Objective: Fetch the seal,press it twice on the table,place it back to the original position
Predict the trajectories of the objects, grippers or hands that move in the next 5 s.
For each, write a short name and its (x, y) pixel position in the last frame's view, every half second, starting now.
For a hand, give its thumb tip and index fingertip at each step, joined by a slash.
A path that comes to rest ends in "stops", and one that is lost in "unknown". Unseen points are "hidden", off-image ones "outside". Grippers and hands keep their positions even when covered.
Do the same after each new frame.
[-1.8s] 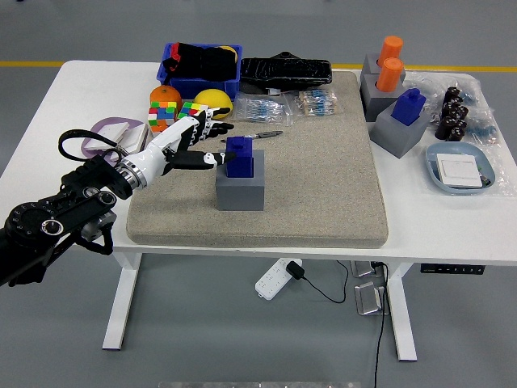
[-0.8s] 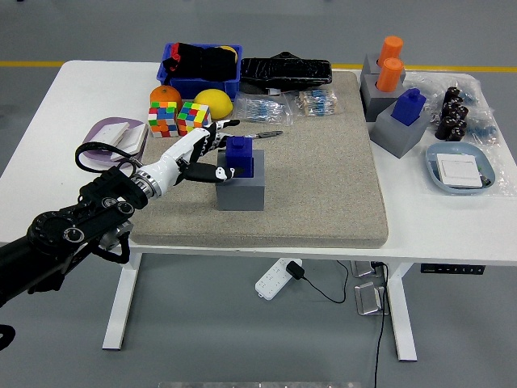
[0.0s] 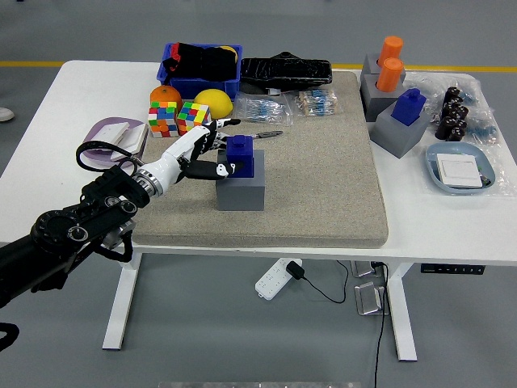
blue block seal: (240, 158) (241, 155) (222, 135) (188, 135) (174, 161) (175, 172) (181, 142) (231, 140) (250, 151) (242, 154) (238, 155)
black and white robot hand: (242, 166)/(240, 121) (243, 161)/(238, 117) (225, 140)/(216, 97) (192, 139)/(178, 99) (179, 164)/(164, 127) (179, 175)/(166, 140) (185, 145)/(170, 109) (234, 145)/(229, 102) (253, 157)/(251, 113) (246, 160)/(243, 117) (241, 162)/(239, 119)

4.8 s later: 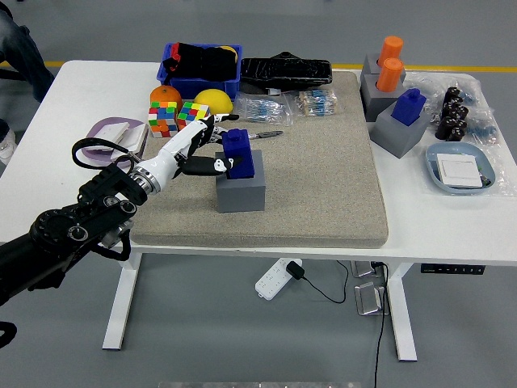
black and white robot hand: (241, 159)/(238, 117) (241, 165)/(239, 122) (245, 168)/(245, 125) (245, 171)/(243, 124) (240, 161)/(232, 114) (202, 118)/(190, 88) (146, 105)/(127, 82) (138, 106)/(119, 83) (137, 108)/(118, 84) (139, 111)/(120, 87) (143, 113)/(125, 89)

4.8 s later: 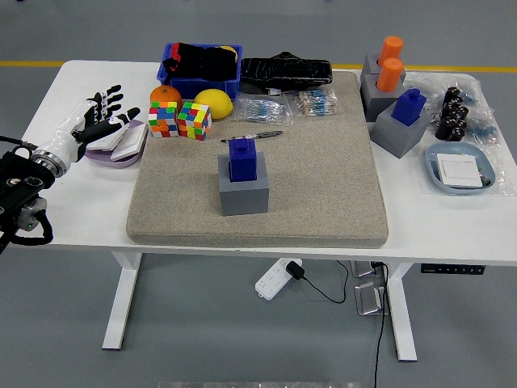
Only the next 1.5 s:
black and white robot hand: (139, 110)/(120, 86) (148, 118)/(131, 94) (151, 116)/(135, 91) (151, 112)/(134, 87)

